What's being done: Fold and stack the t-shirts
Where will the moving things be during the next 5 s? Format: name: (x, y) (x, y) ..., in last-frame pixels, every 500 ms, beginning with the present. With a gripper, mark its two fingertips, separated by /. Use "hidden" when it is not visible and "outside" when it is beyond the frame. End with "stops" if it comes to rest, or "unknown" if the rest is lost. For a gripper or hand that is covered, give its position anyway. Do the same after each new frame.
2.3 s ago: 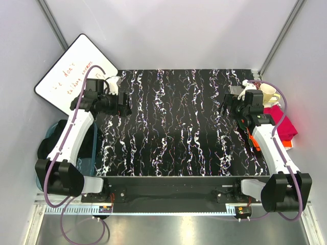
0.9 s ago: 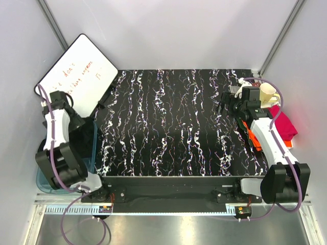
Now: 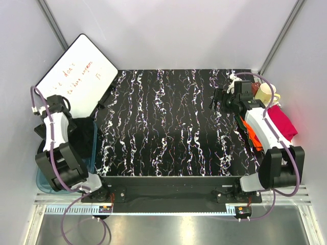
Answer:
black t-shirt: (68, 141) (68, 141) (64, 139) (126, 118) (179, 108) (171, 137) (165, 143) (163, 143) (160, 142) (157, 140) (155, 134)
robot's left gripper: (52, 147)/(66, 135) (57, 145)/(60, 143) (53, 141)/(53, 141) (86, 95)/(87, 94) (169, 93)/(169, 93) (125, 137)/(143, 132) (137, 120)/(154, 118) (147, 120)/(147, 120) (128, 107)/(128, 107) (117, 116)/(117, 116) (117, 116)/(117, 116)
robot's right gripper: (210, 107)/(225, 109) (206, 104)/(222, 105) (206, 106)/(222, 107) (203, 104)/(219, 105) (206, 106)/(222, 107) (208, 110)/(224, 112) (206, 117)/(221, 119) (206, 117)/(221, 120) (193, 129)/(207, 130) (182, 142)/(191, 143) (180, 145)/(180, 145)

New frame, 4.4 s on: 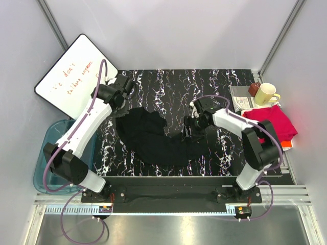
black t-shirt: (157, 141) (156, 135) (157, 125) (160, 120) (156, 133) stops
robot's left gripper: (117, 116)/(117, 116) (117, 116)/(117, 116) (104, 105)/(104, 105) (106, 137)/(113, 134) (106, 137)/(123, 130) (117, 121)/(131, 117) (118, 128)/(133, 124) (125, 102)/(139, 98) (128, 102)/(140, 100) (137, 105)/(137, 105) (132, 88)/(132, 88)
robot's right gripper: (182, 139)/(192, 140) (179, 146)/(179, 146) (200, 108)/(200, 108) (210, 130)/(212, 130) (201, 130)/(217, 133) (198, 124)/(214, 126) (197, 124)/(214, 127) (197, 124)/(213, 127) (198, 115)/(214, 117) (201, 109)/(217, 111) (202, 116)/(218, 118)

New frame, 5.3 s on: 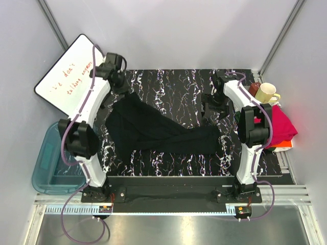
robot's left gripper: (127, 93)/(127, 93) (116, 129)/(131, 124) (125, 125)/(137, 122) (133, 125)/(133, 125) (133, 124)/(133, 124) (124, 132)/(137, 130) (118, 134)/(127, 131) (126, 132)/(126, 132) (120, 115)/(120, 115) (114, 97)/(114, 97) (113, 86)/(113, 86)
robot's right gripper: (203, 118)/(218, 120) (202, 118)/(217, 120) (201, 118)/(216, 120) (200, 117)/(216, 119) (200, 117)/(215, 119) (199, 117)/(214, 119) (199, 117)/(214, 120) (199, 117)/(214, 120) (200, 122)/(215, 125) (200, 126)/(215, 130) (199, 128)/(210, 132)

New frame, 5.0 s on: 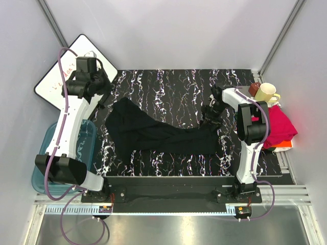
robot's left gripper: (113, 86)/(113, 86) (116, 104)/(125, 100) (125, 120)/(135, 118) (128, 129)/(138, 128) (121, 122)/(131, 120) (119, 125)/(125, 124) (122, 131)/(122, 131) (117, 107)/(117, 107) (116, 99)/(116, 99) (116, 101)/(116, 101) (117, 103)/(117, 103)
robot's right gripper: (199, 128)/(210, 132) (199, 129)/(211, 134) (200, 127)/(213, 131) (200, 127)/(213, 131) (199, 126)/(212, 130) (199, 125)/(212, 130) (199, 125)/(212, 130) (200, 126)/(214, 130) (205, 129)/(211, 131) (206, 119)/(220, 122) (211, 131)/(221, 133)

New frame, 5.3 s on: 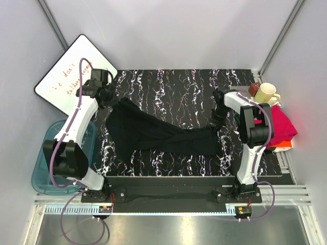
black t-shirt: (154, 133) (155, 120) (161, 122) (162, 124) (163, 123) (164, 123) stops
robot's left gripper: (117, 103)/(117, 103) (116, 94)/(116, 94) (115, 109)/(115, 109) (114, 113)/(114, 113) (115, 114)/(115, 114) (114, 112)/(114, 112) (115, 112)/(115, 112) (115, 113)/(115, 113) (116, 113)/(116, 113) (116, 113)/(116, 113) (115, 109)/(115, 109)
robot's right gripper: (213, 134)/(213, 134) (211, 105)/(211, 105) (212, 123)/(215, 124) (204, 118)/(219, 124) (202, 133)/(209, 134) (209, 118)/(209, 118) (215, 109)/(230, 111) (228, 113)/(244, 120) (221, 125)/(230, 137) (220, 127)/(222, 130) (225, 117)/(225, 117)

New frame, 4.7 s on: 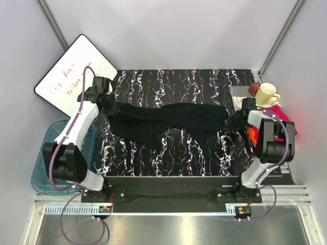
black t-shirt: (166, 122) (167, 119) (169, 115) (174, 119) (159, 127) (161, 130) (169, 135) (169, 134) (170, 133) stops
robot's left gripper: (116, 113)/(116, 113) (115, 99)/(115, 99) (110, 77)/(110, 77) (80, 78)/(80, 78) (56, 75)/(56, 75) (83, 57)/(83, 57) (127, 67)/(127, 67) (121, 72)/(121, 72) (120, 78)/(120, 78) (115, 98)/(115, 98) (108, 120)/(125, 116)
robot's right gripper: (221, 128)/(221, 128) (230, 99)/(230, 99) (234, 85)/(234, 85) (252, 84)/(252, 84) (258, 81)/(258, 81) (251, 77)/(251, 77) (218, 90)/(218, 90) (218, 78)/(218, 78) (226, 84)/(226, 84) (225, 96)/(225, 96) (222, 106)/(222, 106)

